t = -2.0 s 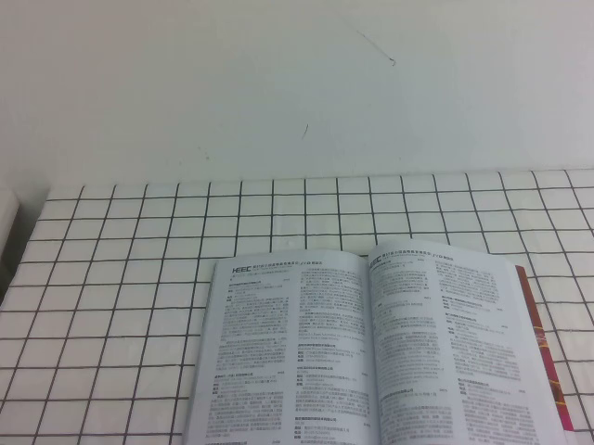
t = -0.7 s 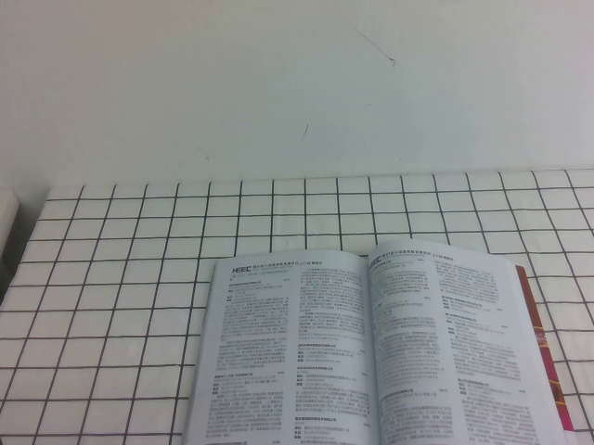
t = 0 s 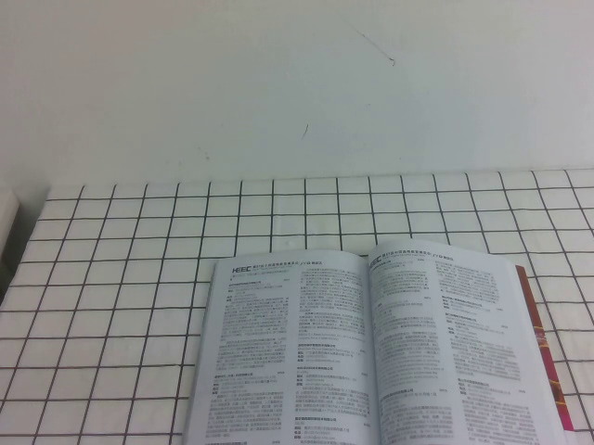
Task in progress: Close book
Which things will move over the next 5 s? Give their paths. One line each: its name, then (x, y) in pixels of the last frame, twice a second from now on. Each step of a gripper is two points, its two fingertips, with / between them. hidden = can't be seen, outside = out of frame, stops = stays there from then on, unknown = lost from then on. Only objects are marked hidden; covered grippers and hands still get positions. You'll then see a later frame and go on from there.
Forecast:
left gripper: outside outside outside outside (114, 272)/(106, 294) (157, 299)/(152, 327) (175, 326)/(164, 359) (207, 349)/(187, 376) (237, 353)/(211, 376) (262, 323)/(234, 344) (312, 329)/(285, 347)
right gripper: outside outside outside outside (445, 326)/(472, 355) (414, 368)/(426, 381) (411, 374)/(424, 388) (410, 374)/(424, 388) (409, 374)/(422, 388) (412, 366)/(425, 381) (463, 309)/(483, 335)

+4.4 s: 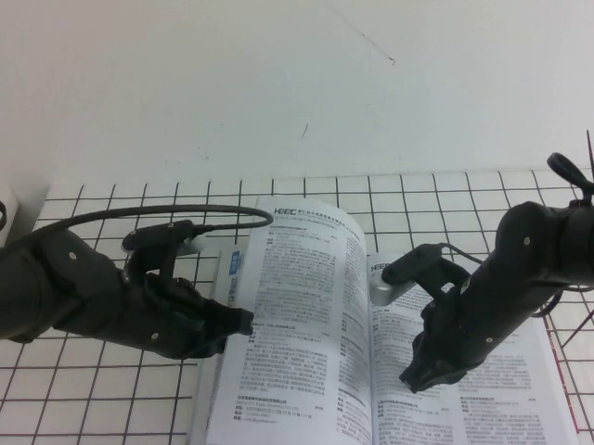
HEEC catalogue book: (376, 339) (378, 343) (379, 346) (381, 346) (386, 333) (420, 341) (454, 349) (474, 354) stops
left gripper: (252, 322)/(224, 344) (302, 328)/(275, 346) (351, 334)/(326, 349) (369, 333)/(345, 347) (259, 309)/(229, 327) (242, 288)/(182, 358) (225, 267)/(136, 389) (157, 319)/(97, 419) (71, 417)/(80, 435) outside outside
right gripper: (402, 377)/(414, 390) (453, 321)/(471, 344) (503, 264)/(529, 298) (529, 237)/(558, 275) (456, 326)/(476, 341) outside outside outside outside outside outside

